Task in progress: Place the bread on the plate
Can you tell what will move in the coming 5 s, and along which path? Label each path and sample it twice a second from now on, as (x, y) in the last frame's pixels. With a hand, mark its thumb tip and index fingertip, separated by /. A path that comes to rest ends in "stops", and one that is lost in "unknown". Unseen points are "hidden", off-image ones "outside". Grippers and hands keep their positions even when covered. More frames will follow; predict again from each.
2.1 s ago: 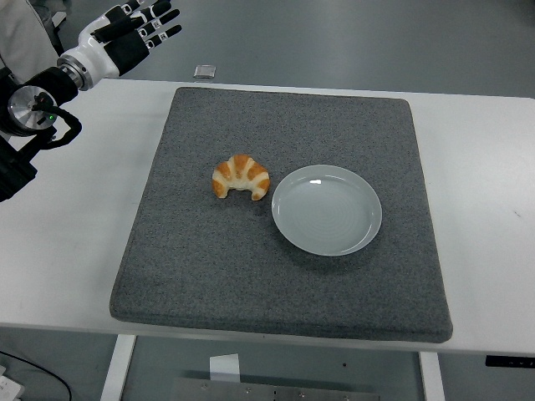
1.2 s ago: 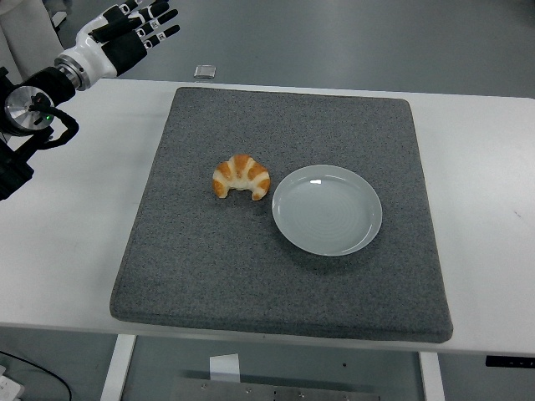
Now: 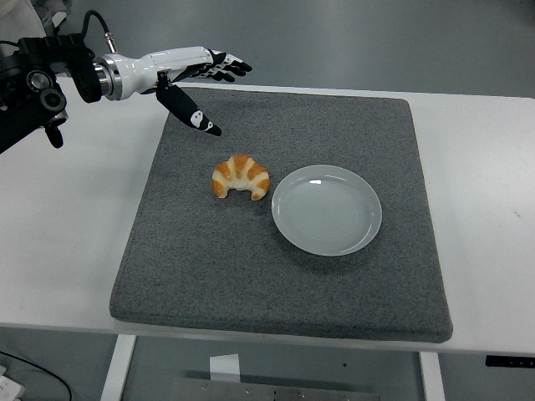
croissant: (241, 176) (241, 176) (241, 177) (241, 177) (241, 177) (243, 180) (238, 150) (244, 101) (260, 74) (292, 74) (316, 85)
black and white robot hand: (220, 133)/(251, 68) (226, 179)/(265, 125) (235, 192)/(269, 139) (240, 196)/(273, 144) (242, 193)/(266, 162) (244, 195)/(265, 170) (238, 164)/(260, 140) (244, 116)/(268, 90) (259, 91)/(285, 63) (290, 89)/(318, 62) (313, 101)/(343, 74)

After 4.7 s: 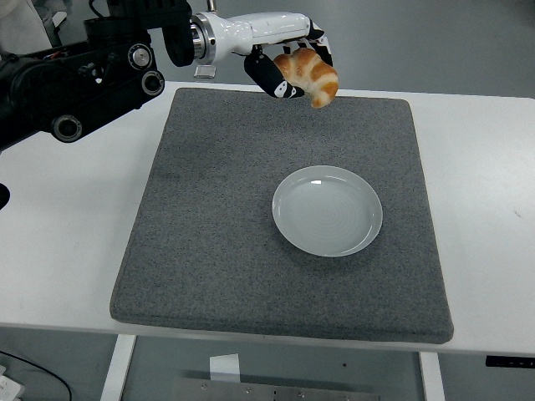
croissant: (305, 77) (322, 90) (334, 131) (336, 169) (334, 194) (331, 201) (329, 204) stops
black and white robot hand: (303, 93)/(332, 65) (319, 105)/(349, 79) (331, 145)/(361, 122) (333, 181)/(362, 161) (331, 204)/(359, 187) (328, 212)/(355, 195) (325, 218)/(360, 191) (325, 224)/(373, 179) (326, 195)/(364, 137) (305, 129)/(323, 64) (259, 62)/(262, 19)

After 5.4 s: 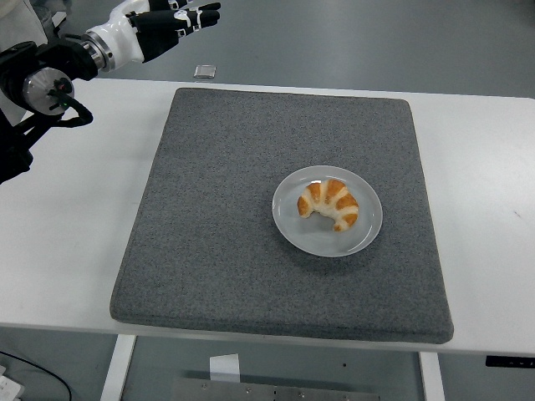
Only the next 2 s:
black and white robot hand: (218, 16)/(212, 0) (157, 0)/(150, 0) (158, 12)/(151, 0) (168, 13)/(160, 0) (170, 13)/(162, 0)

